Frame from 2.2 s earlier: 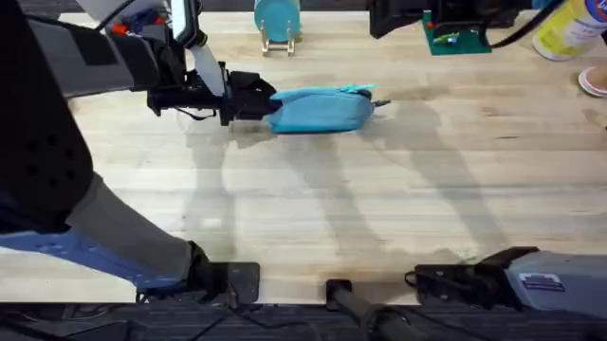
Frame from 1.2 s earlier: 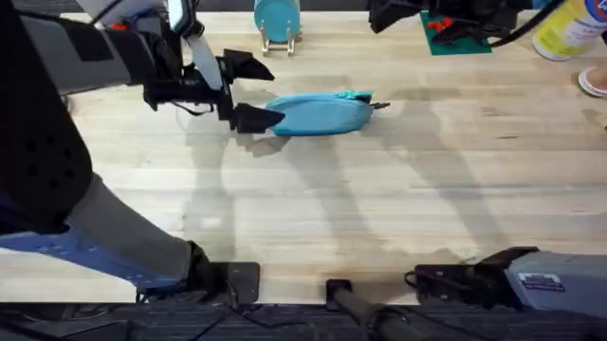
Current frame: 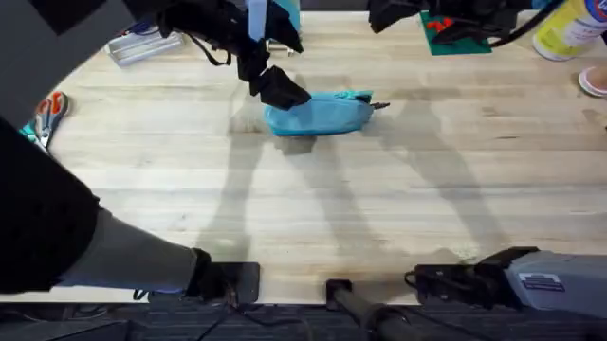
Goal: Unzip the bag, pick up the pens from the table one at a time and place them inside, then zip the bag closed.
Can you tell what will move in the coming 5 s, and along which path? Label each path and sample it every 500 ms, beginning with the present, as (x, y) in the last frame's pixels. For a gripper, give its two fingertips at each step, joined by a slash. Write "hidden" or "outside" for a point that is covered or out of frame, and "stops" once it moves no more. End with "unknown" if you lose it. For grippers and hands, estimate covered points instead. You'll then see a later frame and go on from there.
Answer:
robot's left gripper: (303, 52)/(311, 93) (317, 78)/(322, 112) (322, 89)/(325, 120) (322, 103)/(322, 103) stops
robot's right gripper: (381, 25)/(434, 36) (381, 25)/(434, 36) (381, 25)/(434, 36) (383, 39)/(436, 52) (368, 53)/(415, 82) (343, 63)/(385, 89) (323, 71)/(359, 97) (329, 82)/(353, 100) (342, 94)/(342, 94) (341, 94)/(341, 94) (347, 85)/(347, 85)

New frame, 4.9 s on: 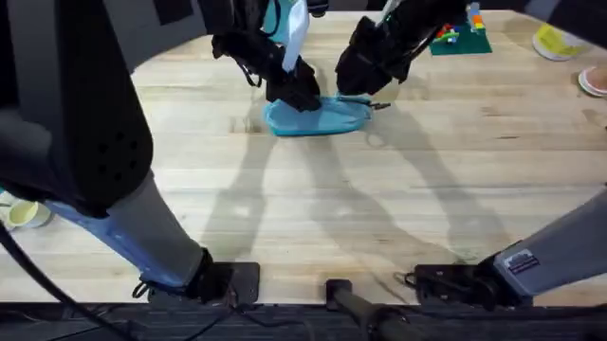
robot's right gripper: (345, 89)/(345, 89) (354, 83)/(354, 83) (340, 76)/(373, 85) (336, 79)/(373, 75) (334, 79)/(372, 76) (327, 70)/(365, 69) (323, 82)/(359, 83) (323, 88)/(358, 90) (328, 94)/(352, 95) (338, 96)/(338, 96) (338, 94)/(338, 94)

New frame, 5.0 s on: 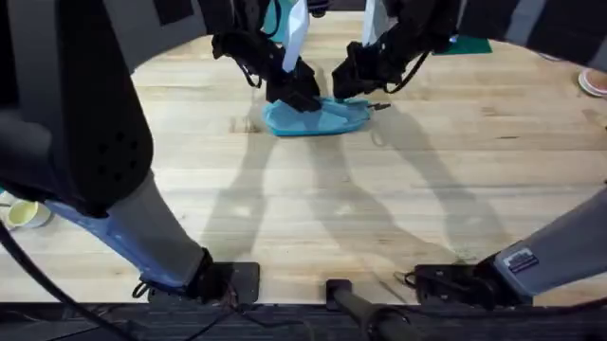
robot's right gripper: (338, 94)/(338, 94) (349, 61)/(349, 61) (343, 54)/(369, 57) (335, 52)/(376, 60) (339, 57)/(379, 69) (342, 67)/(382, 83) (327, 74)/(367, 86) (327, 86)/(365, 96) (325, 95)/(359, 102) (335, 99)/(352, 102) (343, 105)/(343, 105)

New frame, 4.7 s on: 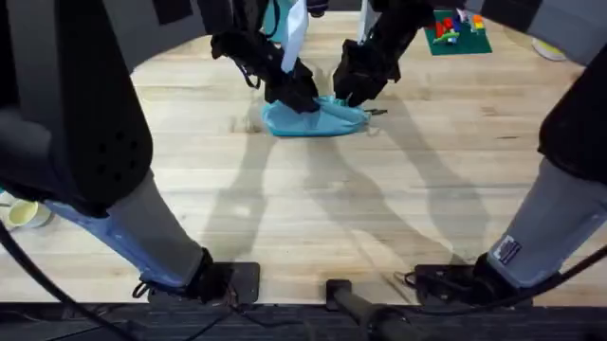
robot's right gripper: (343, 102)/(344, 103) (343, 105)/(343, 105) (346, 103)/(346, 103) (350, 100)/(350, 100) (355, 79)/(355, 79) (359, 87)/(359, 87) (387, 91)/(387, 91) (427, 88)/(427, 88) (460, 57)/(465, 57) (459, 72)/(520, 72) (426, 121)/(480, 91)

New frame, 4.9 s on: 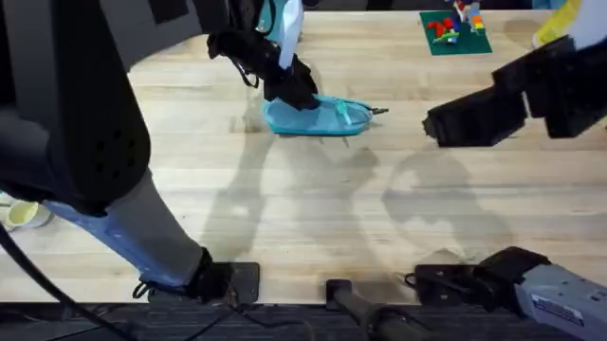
robot's right gripper: (430, 120)/(485, 91) (397, 118)/(445, 91) (350, 103)/(393, 92) (337, 116)/(379, 112) (328, 109)/(369, 112) (323, 101)/(360, 111) (329, 100)/(354, 109) (341, 106)/(341, 106) (341, 107)/(341, 107) (369, 110)/(370, 110) (398, 105)/(398, 105)

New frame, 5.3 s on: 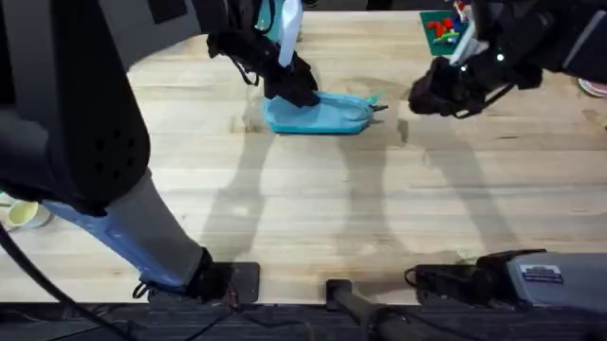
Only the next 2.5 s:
robot's left gripper: (320, 97)/(320, 97) (320, 97)/(320, 97) (320, 97)/(320, 97) (312, 89)/(320, 118) (294, 60)/(305, 92) (266, 35)/(300, 58)
robot's right gripper: (415, 108)/(415, 108) (415, 137)/(415, 137) (403, 67)/(444, 77) (404, 66)/(447, 65) stops

